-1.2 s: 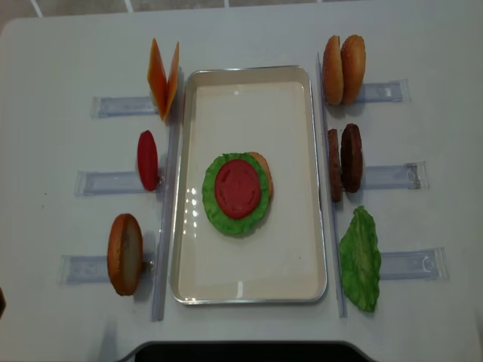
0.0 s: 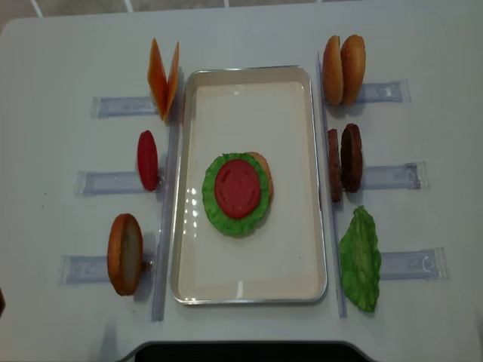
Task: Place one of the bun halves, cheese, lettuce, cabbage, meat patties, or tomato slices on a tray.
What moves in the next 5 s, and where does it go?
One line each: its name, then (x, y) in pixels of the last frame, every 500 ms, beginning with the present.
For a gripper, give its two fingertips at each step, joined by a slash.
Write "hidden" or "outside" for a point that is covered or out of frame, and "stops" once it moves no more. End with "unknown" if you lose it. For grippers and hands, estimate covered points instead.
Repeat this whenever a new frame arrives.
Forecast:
brown meat patty: (334, 165) (334, 165) (334, 165) (334, 165) (334, 165) (334, 165) (301, 157) (254, 146) (220, 148) (224, 183) (230, 188)
black robot gripper: outside outside (453, 107)/(470, 106) (354, 119)/(370, 116) (336, 139)/(356, 134) (322, 159)/(347, 152) (288, 152)/(309, 149) (246, 136)/(259, 138) (216, 134)/(223, 140) (221, 172)/(228, 178) (229, 166)/(238, 170)

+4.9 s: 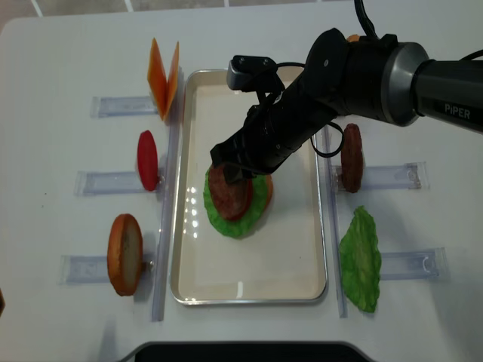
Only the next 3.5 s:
brown meat patty: (228, 189) (237, 185) (244, 181) stops
black robot gripper: (225, 176)/(232, 182) (243, 135)/(255, 134) (257, 103)/(272, 98) outside outside outside outside outside

